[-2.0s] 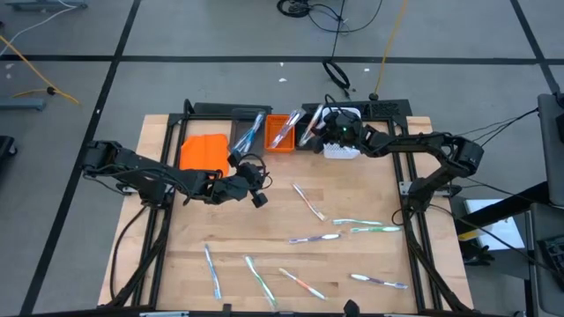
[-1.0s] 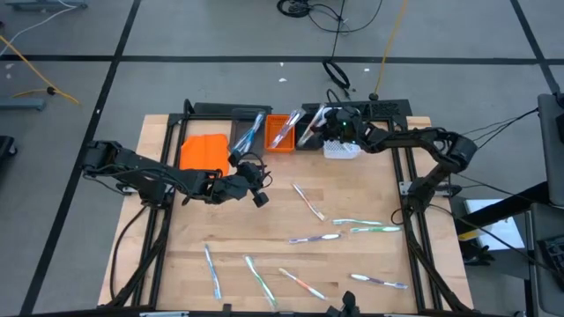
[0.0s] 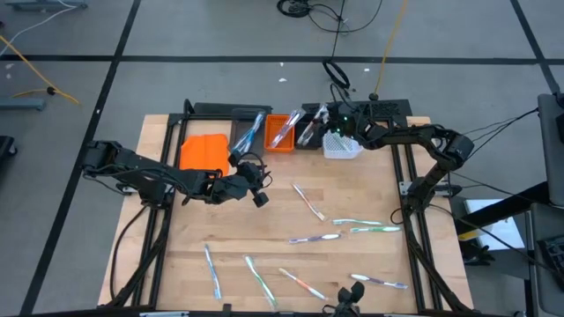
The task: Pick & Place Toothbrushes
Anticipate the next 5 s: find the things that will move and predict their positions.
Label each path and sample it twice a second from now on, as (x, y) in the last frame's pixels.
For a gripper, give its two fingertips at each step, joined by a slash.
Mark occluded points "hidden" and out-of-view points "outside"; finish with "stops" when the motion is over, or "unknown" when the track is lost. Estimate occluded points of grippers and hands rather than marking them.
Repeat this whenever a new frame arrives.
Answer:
purple and white toothbrush: (316, 238) (316, 238) (316, 238) (316, 238) (316, 238) (316, 238) (316, 238) (316, 238) (316, 238) (313, 231) (311, 206)
robot's left gripper: (267, 166)/(271, 171) (267, 166)/(270, 171) (266, 166)/(270, 171) (267, 169)/(270, 174) (266, 170)/(269, 175) (266, 170)/(269, 175) (266, 171)/(269, 176) (266, 171)/(269, 176) (266, 171)/(269, 176) (266, 171)/(269, 176) (279, 179)/(281, 185)
robot's right gripper: (311, 118)/(320, 113) (311, 108)/(320, 104) (312, 101)/(320, 97) (290, 135)/(295, 128) (287, 189)/(289, 180) (300, 235)/(299, 224) (313, 246)/(313, 234) (319, 247)/(319, 235) (324, 242)/(324, 234) (320, 239)/(320, 238) (317, 208)/(318, 206)

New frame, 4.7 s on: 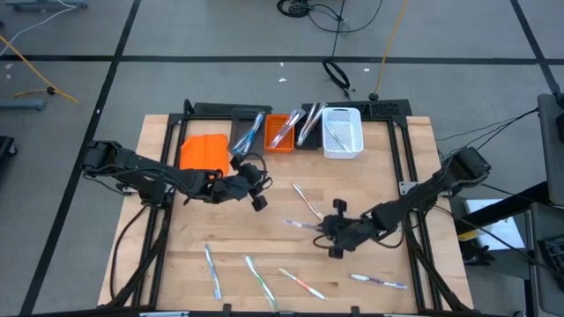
purple and white toothbrush: (310, 226) (312, 193) (304, 190) (301, 188) (300, 189) (300, 189) (296, 181) (284, 154) (274, 130) stops
robot's left gripper: (269, 172)/(271, 177) (284, 181)/(286, 187) (289, 179)/(290, 185) (290, 177)/(291, 184) (291, 183)/(291, 184) (291, 178)/(291, 179) (289, 175)/(289, 175) (277, 141)/(277, 141) (273, 119)/(273, 119) (281, 119)/(281, 119) (276, 119)/(276, 119)
robot's right gripper: (317, 229)/(318, 227) (315, 197)/(316, 195) (303, 193)/(304, 191) (303, 192)/(304, 190) (303, 192)/(304, 190) (303, 193)/(305, 189) (302, 197)/(307, 186) (305, 197)/(309, 186) stops

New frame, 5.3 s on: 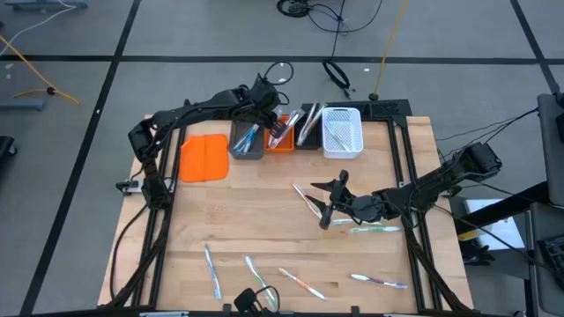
purple and white toothbrush: (276, 127) (275, 129) (276, 129) (281, 131) (285, 132) stops
teal and white toothbrush: (357, 222) (357, 222) (357, 222) (357, 222) (357, 222) (357, 222) (357, 222) (357, 222) (357, 222) (350, 220) (339, 205)
green and white toothbrush: (375, 229) (375, 229) (375, 229) (375, 229) (375, 229) (375, 229) (375, 229) (375, 229) (375, 231) (375, 242) (375, 244)
robot's left gripper: (275, 120)/(275, 120) (274, 123)/(274, 124) (276, 122)/(276, 122) (273, 119)/(278, 125) (270, 115)/(278, 123) (277, 125)/(283, 133) (286, 152)/(290, 161) (293, 177)/(294, 188) (298, 188)/(299, 200) (300, 188)/(301, 200) (308, 186)/(309, 198)
robot's right gripper: (306, 195)/(311, 184) (306, 195)/(311, 184) (306, 195)/(311, 184) (306, 195)/(311, 184) (306, 195)/(311, 185) (309, 204)/(313, 194) (327, 223)/(329, 214) (344, 227)/(346, 219) (347, 224)/(349, 219) (341, 216)/(341, 216) (327, 194)/(327, 194)

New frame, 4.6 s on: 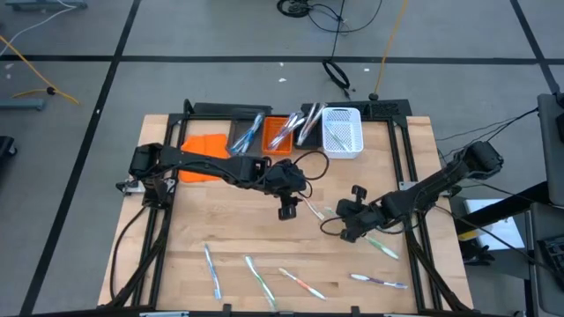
teal and white toothbrush: (348, 219) (336, 201) (335, 189) (338, 185) (338, 185) (335, 183) (329, 175) (327, 173) (327, 172) (328, 168) (331, 152)
robot's left gripper: (301, 188)/(302, 199) (311, 185)/(312, 197) (329, 180)/(330, 192) (334, 178)/(335, 188) (340, 189)/(340, 189) (338, 187)/(338, 187) (332, 176)/(332, 176) (331, 174)/(331, 175) (331, 175)/(331, 176) (331, 172)/(331, 177) (307, 164)/(308, 176)
robot's right gripper: (338, 213)/(338, 213) (327, 191)/(327, 191) (330, 182)/(330, 182) (336, 179)/(336, 179) (336, 180)/(336, 180) (334, 183)/(336, 179) (329, 193)/(333, 178) (321, 190)/(325, 178) (322, 183)/(322, 182) (323, 181)/(323, 179) (330, 165)/(331, 164)

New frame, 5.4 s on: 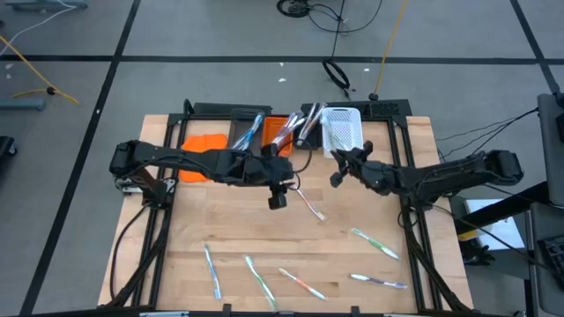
teal and white toothbrush: (331, 137) (336, 129) (343, 124) (340, 130) (337, 135) stops
robot's left gripper: (292, 169)/(294, 181) (268, 160)/(271, 172) (247, 163)/(252, 173) (250, 173)/(254, 183) stops
robot's right gripper: (332, 150)/(333, 149) (338, 144)/(339, 144) (348, 142)/(349, 141) (352, 141)/(353, 140) (350, 140)/(353, 138) (333, 152)/(336, 149) (329, 194)/(330, 190) (345, 231)/(345, 227) (358, 235)/(359, 232) stops

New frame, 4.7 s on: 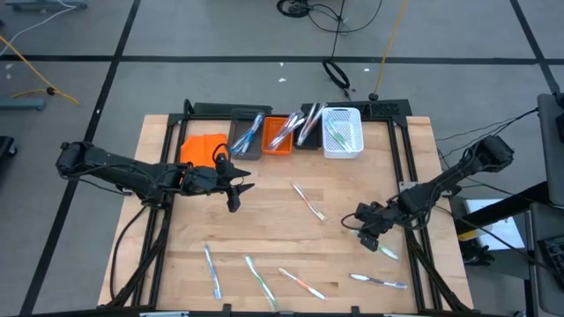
green and white toothbrush: (375, 244) (374, 245) (352, 230) (328, 206) (318, 192) (318, 187) (318, 182) (317, 180) (316, 177) stops
robot's left gripper: (252, 174)/(255, 184) (252, 174)/(255, 184) (252, 174)/(255, 184) (260, 171)/(263, 182) (283, 175)/(285, 187) (307, 186)/(307, 198) (314, 180)/(315, 192) (317, 182)/(318, 191) (318, 188)/(319, 188) (318, 181)/(318, 181) (318, 179)/(318, 180)
robot's right gripper: (359, 237)/(360, 233) (361, 236)/(361, 235) (345, 229)/(345, 229) (318, 199)/(318, 199) (320, 180)/(320, 180) (319, 176)/(319, 176) (318, 179)/(318, 179) (318, 179)/(318, 179) (318, 179)/(318, 179) (317, 190)/(319, 180) (315, 192)/(318, 182)

